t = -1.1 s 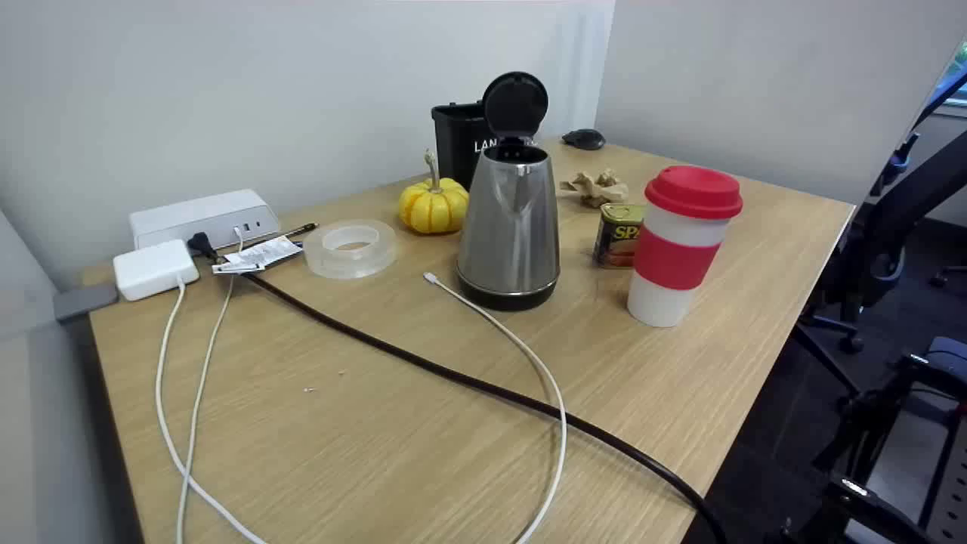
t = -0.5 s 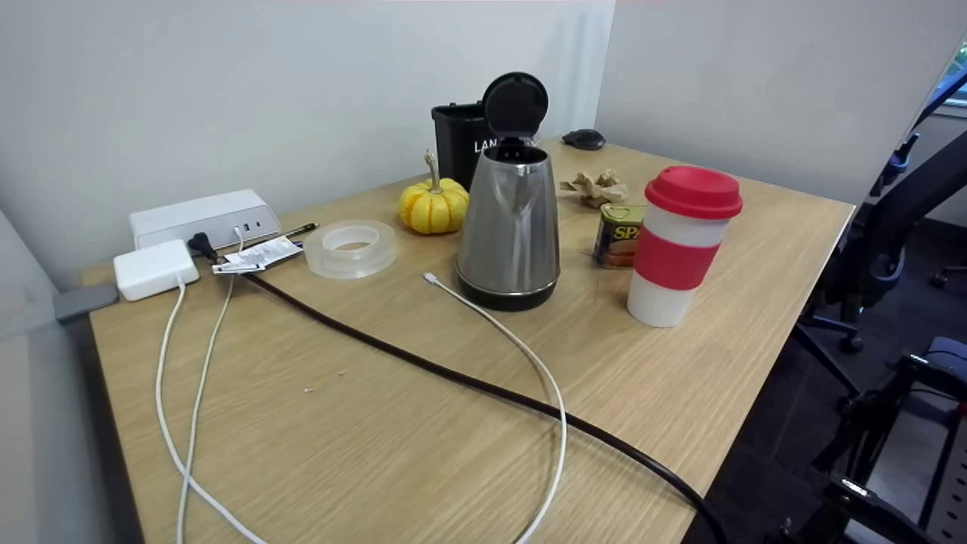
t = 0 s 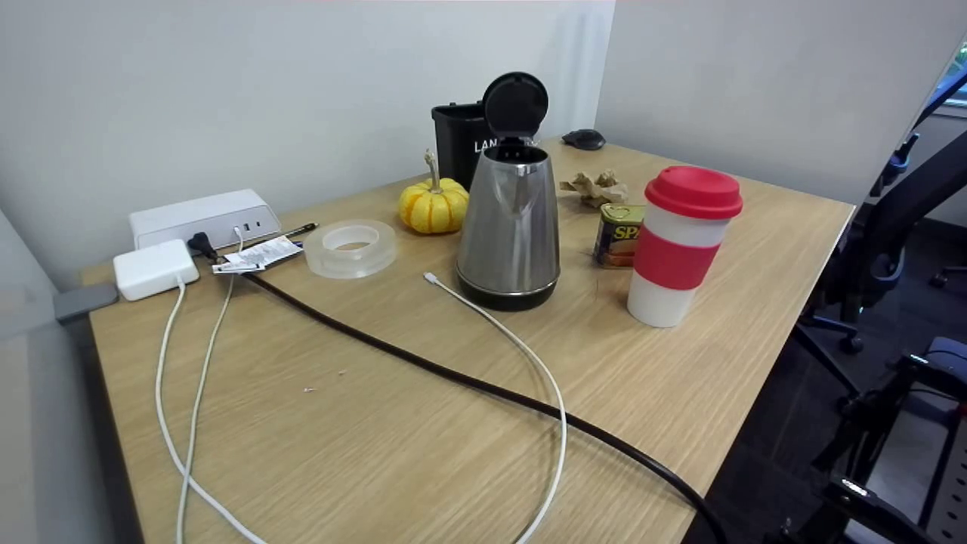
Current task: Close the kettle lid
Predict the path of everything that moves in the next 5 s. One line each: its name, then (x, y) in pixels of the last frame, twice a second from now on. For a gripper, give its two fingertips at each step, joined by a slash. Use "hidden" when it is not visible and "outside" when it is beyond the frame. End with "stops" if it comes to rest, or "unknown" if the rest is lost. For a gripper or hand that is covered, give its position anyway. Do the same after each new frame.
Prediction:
gripper: outside outside outside outside outside outside (509, 1)/(508, 0) (501, 36)/(501, 36) (499, 59)/(499, 59) (500, 77)/(499, 77) (502, 95)/(502, 95)

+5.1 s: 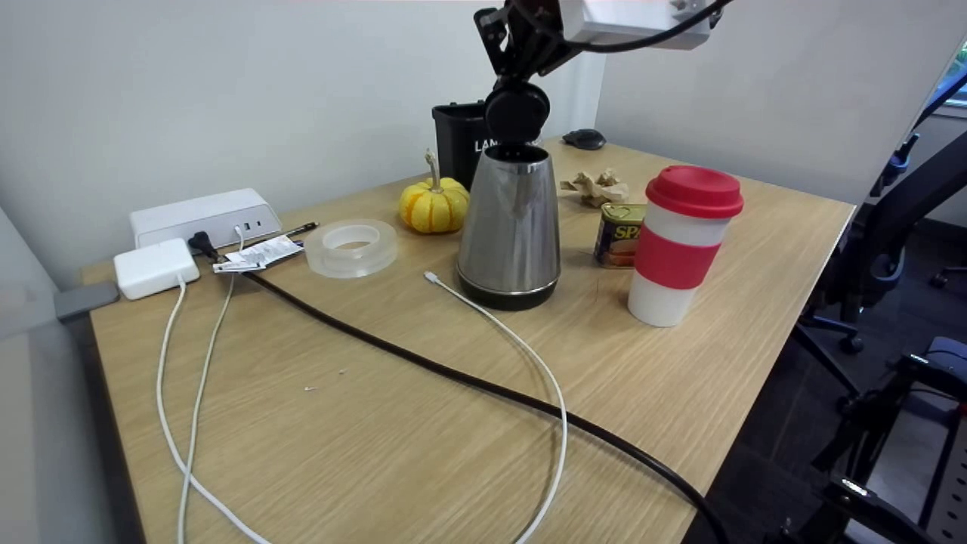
black kettle lid: (517, 113) (517, 133) (517, 146) stops
gripper: (502, 97)/(501, 97) (504, 115)/(504, 115) (505, 142)/(504, 142) (503, 154)/(502, 154) (507, 142)/(506, 142) (500, 67)/(499, 67) (537, 97)/(536, 97) (615, 27)/(615, 27) outside outside outside

